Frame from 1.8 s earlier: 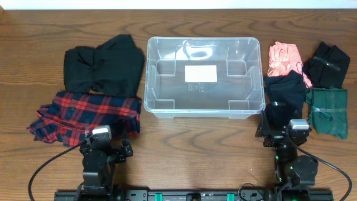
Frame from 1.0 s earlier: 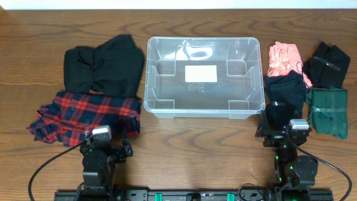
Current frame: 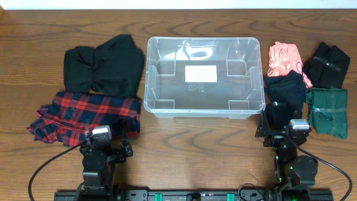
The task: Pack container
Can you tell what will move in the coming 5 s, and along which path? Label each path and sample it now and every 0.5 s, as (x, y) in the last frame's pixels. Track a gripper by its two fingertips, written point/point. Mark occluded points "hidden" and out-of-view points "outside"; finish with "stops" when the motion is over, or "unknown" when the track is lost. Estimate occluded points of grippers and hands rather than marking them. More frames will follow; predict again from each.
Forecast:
green folded garment: (327, 112) (327, 112) (327, 112) (327, 112) (327, 112) (327, 112) (323, 107) (310, 71) (204, 56) (175, 64) (170, 68)
robot's right gripper: (264, 111)/(293, 112) (264, 118)/(293, 121) (275, 87)/(304, 96) (332, 90)/(346, 112) (343, 105)/(355, 126) (334, 110)/(346, 129) (329, 116)/(330, 117) (315, 74)/(315, 75) (215, 58)/(216, 58) (177, 65)/(178, 66) (183, 66)/(195, 75)

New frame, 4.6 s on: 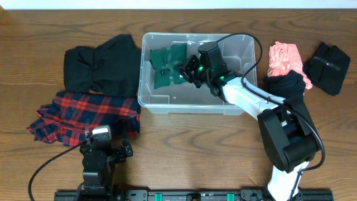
green folded garment: (169, 66) (170, 69) (171, 72) (172, 75) stops
navy folded garment: (285, 102) (285, 102) (285, 102) (285, 102) (288, 102) (275, 98) (239, 87) (204, 76) (199, 75) (202, 77) (205, 78)
robot's right gripper: (176, 67)/(178, 69) (199, 61)/(211, 69) (310, 79)/(327, 102) (292, 99)/(306, 117) (286, 110)/(287, 112) (301, 83)/(302, 84) (230, 65)/(231, 65) (202, 73)/(203, 73) (216, 69)/(224, 75) (306, 64)/(321, 78) (342, 83)/(349, 102)

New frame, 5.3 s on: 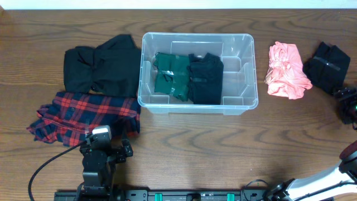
small black folded garment: (327, 68) (325, 68) (313, 69) (276, 68) (238, 68) (222, 71) (224, 78) stops
pink folded garment: (287, 71) (286, 71) (284, 72) (282, 72) (280, 72) (279, 72) (279, 72) (279, 72) (279, 74) (277, 76) (241, 58)
robot's right gripper: (335, 89)/(339, 106) (325, 84)/(327, 90) (323, 83)/(323, 83) (279, 60)/(279, 60) (225, 55)/(225, 55) (227, 76)/(234, 80) (290, 64)/(305, 73) (300, 70)/(314, 86) (288, 72)/(296, 81) (292, 74)/(292, 75) (248, 59)/(248, 59)

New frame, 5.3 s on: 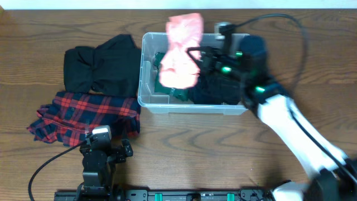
pink folded garment: (181, 52) (173, 71) (176, 74) stops
red plaid shirt: (85, 118) (85, 118) (85, 118) (85, 118) (85, 118) (85, 118) (85, 118) (85, 118) (85, 118) (89, 118) (94, 116)
robot's left gripper: (98, 128)/(126, 127) (98, 128)/(126, 127) (98, 128)/(126, 127) (97, 128)/(126, 126) (102, 122)/(131, 123) (77, 123)/(114, 123) (64, 107)/(96, 96) (33, 134)/(46, 108) (41, 132)/(50, 109) (51, 129)/(60, 107) (67, 116)/(68, 114)
robot's right gripper: (186, 49)/(186, 49) (179, 72)/(187, 76) (232, 50)/(251, 55) (329, 62)/(353, 84) (328, 65)/(352, 88) stops

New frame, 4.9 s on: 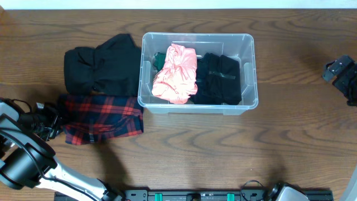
red plaid shirt: (98, 118) (70, 104) (104, 55) (190, 44) (212, 65) (196, 71) stops
robot's left gripper: (67, 115)/(68, 114) (59, 92)/(60, 90) (101, 59)/(103, 60) (198, 23)/(199, 22) (202, 53)/(204, 51) (144, 72)/(169, 60) (63, 85)/(82, 64) (52, 92)/(63, 73) (67, 81)/(76, 68) (73, 77)/(83, 66) (83, 74)/(84, 73)

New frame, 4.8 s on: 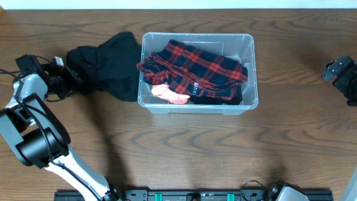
large black garment: (107, 67) (103, 75) (93, 68) (206, 39) (224, 57) (218, 63) (212, 68) (208, 72) (205, 73) stops
robot's left gripper: (81, 73)/(84, 70) (77, 71)/(77, 70) (89, 45)/(89, 45) (209, 10)/(210, 11) (236, 24)/(237, 24) (198, 57)/(202, 58) (163, 64)/(189, 67) (187, 55)/(192, 58) (179, 74)/(182, 75) (190, 64)/(201, 67) (233, 92)/(233, 92)

